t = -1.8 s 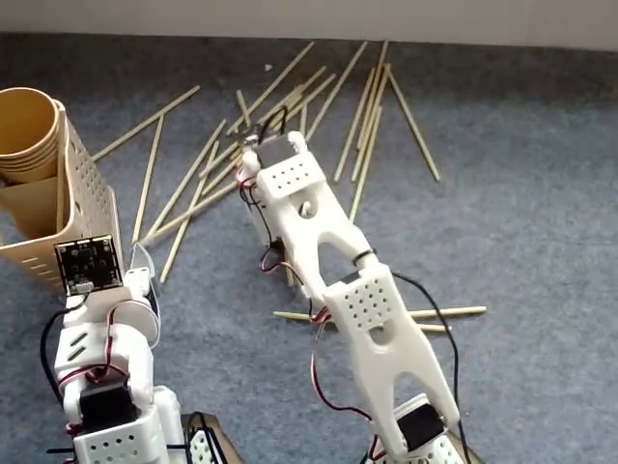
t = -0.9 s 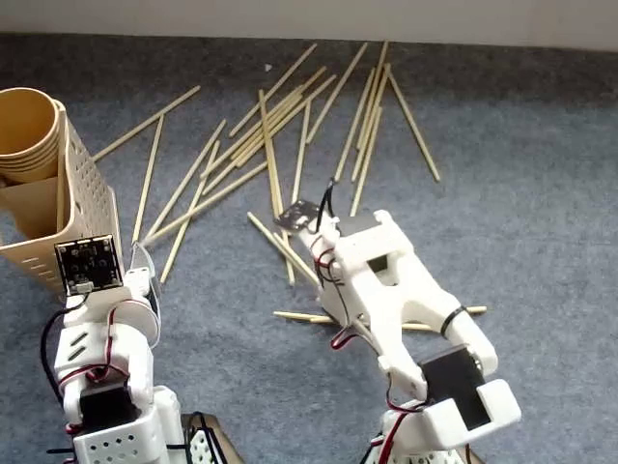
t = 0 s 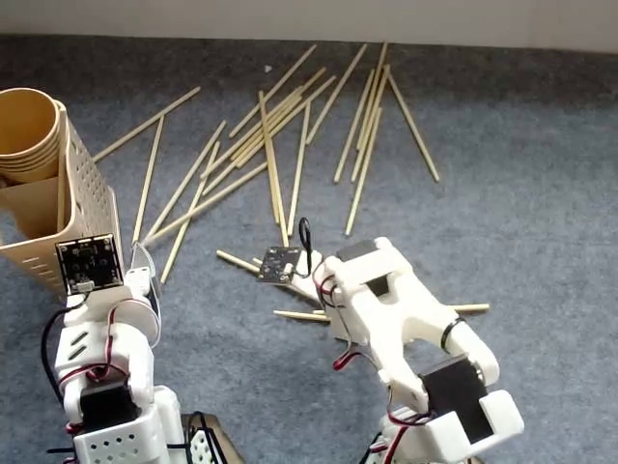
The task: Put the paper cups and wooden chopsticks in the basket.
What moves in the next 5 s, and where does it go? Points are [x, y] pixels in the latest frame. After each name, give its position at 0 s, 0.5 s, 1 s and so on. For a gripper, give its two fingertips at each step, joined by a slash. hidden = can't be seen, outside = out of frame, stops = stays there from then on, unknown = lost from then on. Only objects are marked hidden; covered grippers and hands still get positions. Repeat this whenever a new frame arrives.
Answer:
wooden chopstick: [296, 287] [288, 287] [257, 223] [226, 159] [177, 146] [127, 184] [133, 167] [203, 120] [284, 198] [295, 226] [305, 254]
wooden chopstick: [362, 321] [348, 314] [322, 307] [296, 299] [279, 295] stops
wooden chopstick: [402, 310] [372, 323] [360, 272] [347, 222] [340, 193] stops
left gripper: [114, 249]/[135, 244] [114, 249]/[135, 244] [123, 249]/[144, 245] [132, 249]/[154, 247] [141, 247]/[162, 245] [147, 243]/[168, 241] [151, 242]/[172, 241] [153, 242]/[175, 241] [159, 236]/[184, 236] [190, 205]/[228, 215] [221, 174]/[272, 193]
right gripper: [338, 314]/[345, 303] [328, 313]/[334, 301] [255, 216]/[264, 204] [181, 118]/[194, 108] [109, 88]/[126, 76] [61, 129]/[78, 112] [67, 116]/[83, 99] [175, 102]/[191, 89] [296, 200]/[310, 193] [387, 212]/[405, 209] [478, 223]/[499, 225]

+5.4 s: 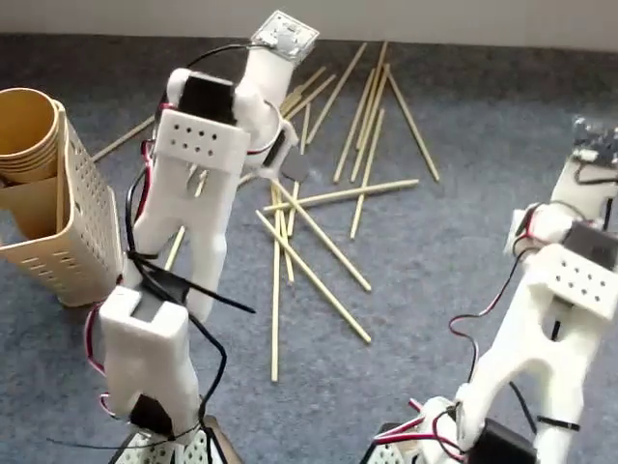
wooden chopstick: [204, 204] [205, 205] [206, 205] [207, 206] [183, 159] hidden hidden [79, 288] [154, 282] stops
wooden chopstick: [185, 181] hidden hidden hidden [183, 116] hidden hidden hidden hidden hidden [12, 155]
wooden chopstick: [190, 211] hidden hidden hidden [159, 150] hidden hidden hidden hidden hidden [10, 160]
wooden chopstick: [251, 131] [251, 132] [251, 132] [251, 132] [213, 106] hidden hidden hidden hidden hidden [10, 135]
wooden chopstick: [269, 157] [270, 156] [270, 155] [270, 155] [279, 145] [283, 141] stops
left gripper: [246, 150]/[307, 176] [229, 159]/[275, 180] [213, 169]/[242, 184] [196, 179]/[210, 188] [179, 133]/[192, 142] [135, 66]/[154, 67] [44, 51]/[58, 48] outside outside outside [12, 155]/[34, 150]
right gripper: [550, 232]/[575, 238] [523, 255]/[544, 259] [496, 277]/[513, 280] [468, 300]/[483, 302] stops

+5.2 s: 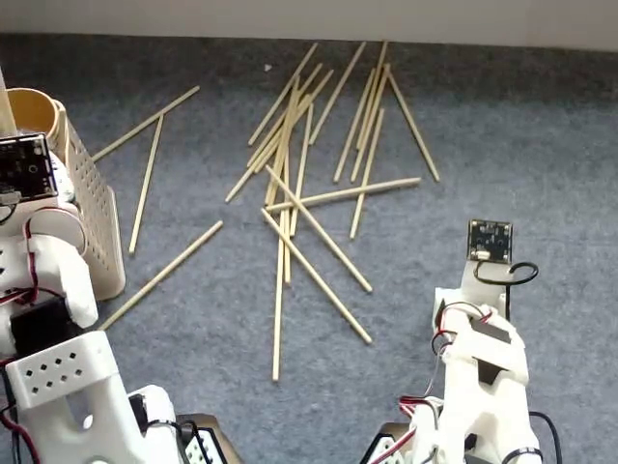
wooden chopstick: [316, 276] [316, 276] [315, 276] [315, 277] [314, 277] [271, 292] [203, 230] [71, 157] [10, 126] hidden hidden
wooden chopstick: [279, 295] [279, 295] [279, 295] [279, 295] [279, 295] [281, 301] [230, 279] stops
wooden chopstick: [12, 155] hidden hidden hidden [43, 228] stops
wooden chopstick: [10, 160] hidden hidden hidden [21, 209] [21, 209] [21, 209] [21, 209] hidden hidden hidden
wooden chopstick: [10, 135] hidden hidden hidden [62, 184] [62, 184] [62, 184] hidden [62, 184] stops
wooden chopstick: [287, 211] [287, 211] [287, 211] [287, 211] [287, 211] [289, 211] [253, 169] hidden hidden hidden hidden
wooden chopstick: [301, 169] [301, 169] [301, 169] [301, 169] [301, 169] [307, 168] [350, 174] stops
wooden chopstick: [337, 93] [337, 93] [337, 93] [337, 93] [337, 93] [339, 93] [367, 97] stops
left gripper: [12, 155]/[34, 150] [10, 126]/[58, 117] [69, 139]/[121, 136] [167, 182]/[209, 189] [266, 224]/[297, 242] [280, 224]/[295, 231] [224, 148]/[241, 151] [113, 32]/[137, 27] [4, 11]/[25, 6] [2, 43]/[12, 39] [0, 63]/[13, 59]

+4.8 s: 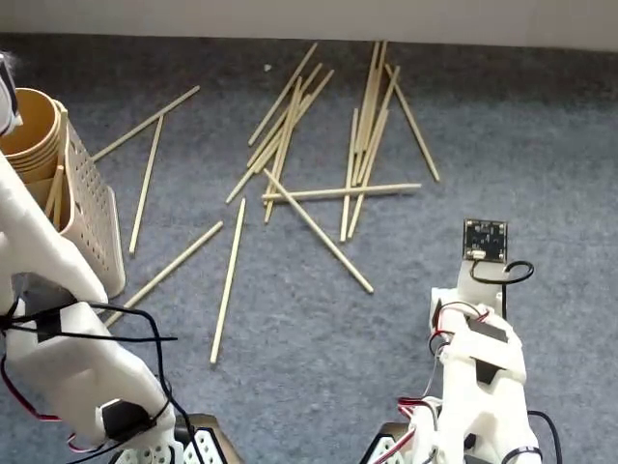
wooden chopstick: hidden [17, 126] hidden hidden hidden [4, 126] [4, 132] [4, 133] hidden hidden [3, 156]
wooden chopstick: hidden [25, 72] [35, 77] [29, 81] [24, 84] [17, 87] [14, 87] hidden hidden hidden hidden
left gripper: [0, 63]/[5, 58] [0, 63]/[24, 60] outside outside outside [0, 34]/[14, 31] [0, 32]/[20, 28] [0, 39]/[19, 37] outside outside [0, 67]/[4, 63]

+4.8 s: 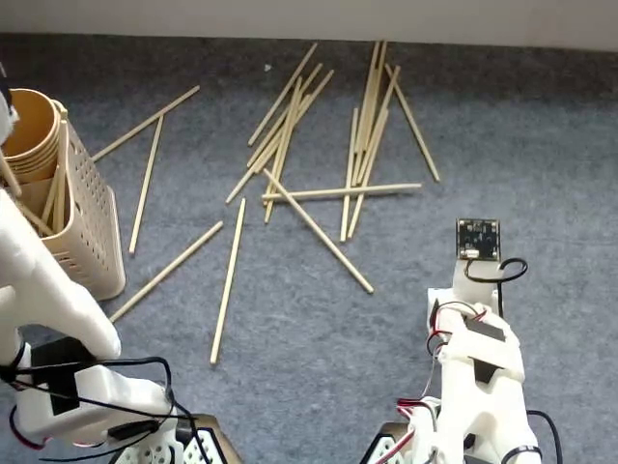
wooden chopstick: [3, 160] [4, 150] [16, 141] [44, 157] [60, 190] stops
wooden chopstick: [319, 230] [319, 230] [319, 230] [319, 230] [319, 230] [319, 230] [319, 230] [306, 239] [284, 253] [279, 253] [279, 253]
wooden chopstick: [342, 191] [342, 191] [342, 191] [342, 191] [342, 191] [342, 191] [342, 191] [341, 193] [336, 194] [329, 191] [329, 191]
wooden chopstick: [283, 141] [283, 141] [283, 141] [283, 141] [283, 141] [283, 141] [283, 141] [287, 142] [281, 108] [263, 58] hidden
left gripper: [0, 72]/[3, 68] [0, 59]/[6, 56] [0, 49]/[17, 48] [33, 48]/[72, 49] [152, 85]/[198, 92] [254, 146]/[293, 158] [253, 162]/[296, 174] [266, 175]/[301, 186] [266, 138]/[282, 145] [246, 77]/[263, 83] outside

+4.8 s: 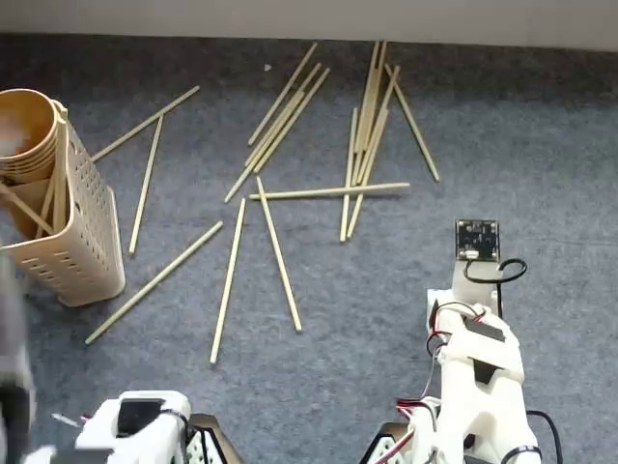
wooden chopstick: hidden [15, 102] hidden hidden [26, 143] [52, 193] stops
left gripper: outside [10, 133]/[32, 126] [4, 132]/[23, 127] [7, 143]/[26, 139] [17, 159]/[40, 154] [14, 165]/[47, 158] [35, 197]/[75, 189] [141, 185]/[184, 188] [193, 213]/[247, 222] [231, 230]/[301, 241] [238, 228]/[301, 238]

